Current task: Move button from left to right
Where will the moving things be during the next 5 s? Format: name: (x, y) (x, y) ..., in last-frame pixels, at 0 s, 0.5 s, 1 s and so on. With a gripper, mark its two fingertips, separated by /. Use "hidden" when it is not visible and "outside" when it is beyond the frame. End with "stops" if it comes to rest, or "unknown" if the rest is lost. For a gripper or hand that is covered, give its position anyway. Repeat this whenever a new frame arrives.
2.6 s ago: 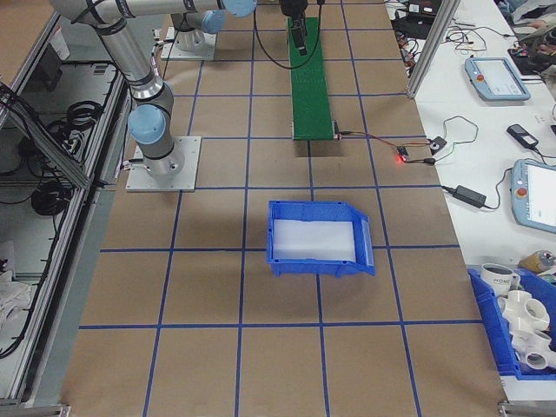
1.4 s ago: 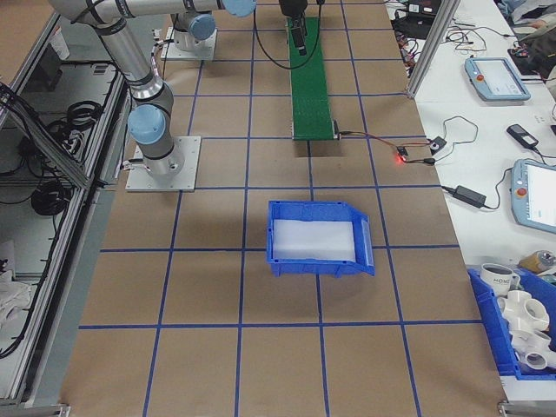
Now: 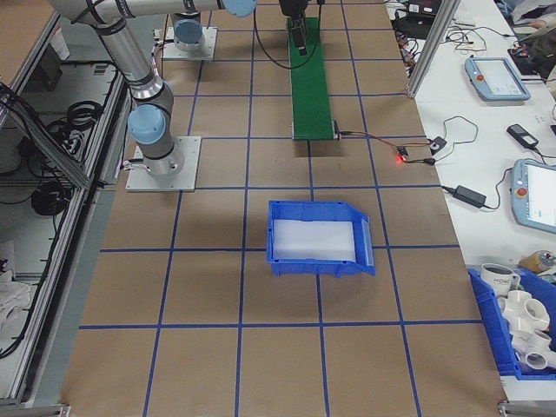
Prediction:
small white and red button: hidden hidden hidden hidden hidden hidden hidden (302, 56) (303, 62) (304, 73) (305, 85)
black robot gripper: (302, 55)/(301, 49) (302, 55)/(301, 49) (302, 55)/(301, 49) (302, 55)/(301, 49) (302, 55)/(301, 49) (302, 55)/(301, 49) (303, 57)/(301, 51) (304, 59)/(303, 54) (306, 67)/(304, 62) (308, 80)/(307, 75) (309, 93)/(309, 87)

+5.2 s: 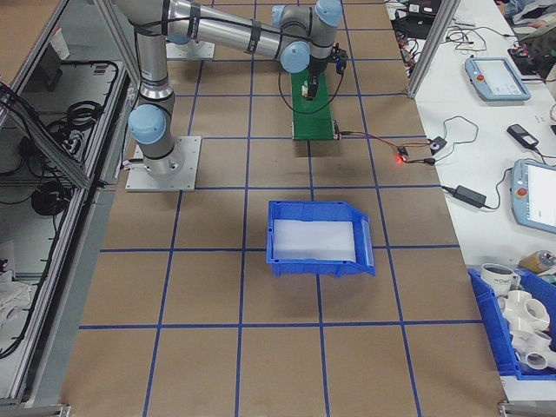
small white and red button: (306, 89) (308, 103) (310, 115) (314, 121) (319, 133) (325, 161) (327, 194) (325, 230) (332, 232) (339, 235) (341, 235)
black robot gripper: (310, 99)/(310, 93) (317, 110)/(317, 104) (321, 120)/(321, 114) (318, 126)/(319, 120) (318, 138)/(318, 133) (323, 167)/(323, 161) (324, 200)/(325, 194) (323, 235)/(324, 230) (324, 243)/(325, 236) (325, 250)/(326, 243) (323, 231)/(324, 224)

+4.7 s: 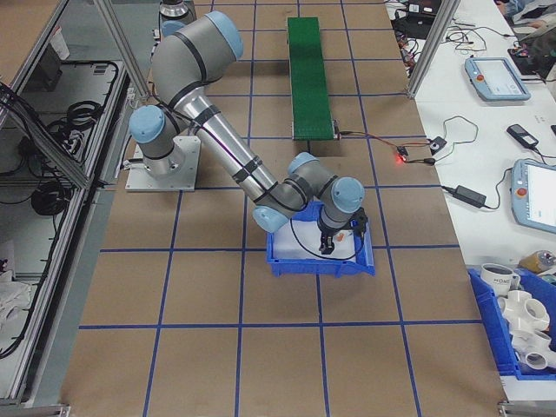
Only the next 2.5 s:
black robot gripper: (326, 254)/(327, 246) (321, 214)/(322, 207) (316, 174)/(317, 168) (308, 124)/(309, 118) (299, 69)/(299, 64) (298, 56)/(298, 51)

